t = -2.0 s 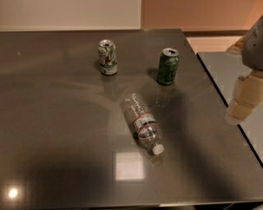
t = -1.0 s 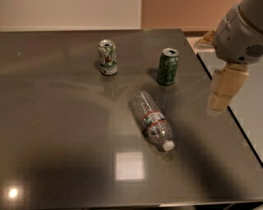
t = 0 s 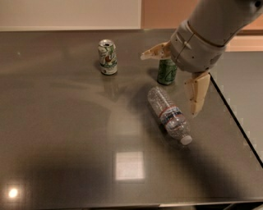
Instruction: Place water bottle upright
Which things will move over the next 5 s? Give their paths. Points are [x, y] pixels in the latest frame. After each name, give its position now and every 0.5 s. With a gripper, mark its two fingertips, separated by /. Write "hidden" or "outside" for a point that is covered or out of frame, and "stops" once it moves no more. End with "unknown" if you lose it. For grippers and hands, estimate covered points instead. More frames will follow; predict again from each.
clear plastic water bottle: [169, 114] [163, 116] [154, 119] [151, 120] [153, 119] [158, 118] [162, 116] [158, 113] [157, 105] [152, 90] [142, 80]
robot gripper: [141, 57]/[194, 116] [134, 69]/[196, 111] [129, 79]/[197, 108] [125, 94]/[193, 109] [125, 110]/[191, 113] [125, 126]/[190, 117] [133, 135]/[184, 123] [143, 130]/[176, 122] [146, 122]/[173, 118] [137, 105]/[165, 107] [122, 88]/[149, 98]

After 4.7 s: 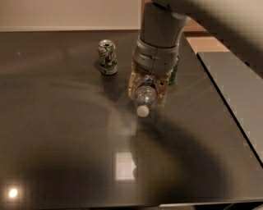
clear plastic water bottle: [149, 84] [138, 78] [134, 75] [135, 76] [134, 82] [131, 87] [127, 86] [123, 85] [121, 88] [121, 92] [122, 96]
robot gripper: [131, 98]/[160, 103] [118, 84]/[143, 96] [113, 74]/[135, 91] [114, 69]/[132, 89] [115, 72]/[127, 94] [113, 74]/[121, 98] [112, 71]/[118, 97] [112, 70]/[114, 94] [114, 72]/[114, 96] [116, 75]/[115, 98] [118, 79]/[117, 102]

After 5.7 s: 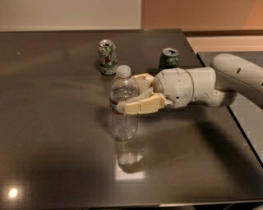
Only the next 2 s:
robot gripper: [121, 85]/[119, 108] [122, 89]/[120, 112] [122, 90]/[120, 114] [121, 87]/[122, 117] [117, 78]/[127, 127]

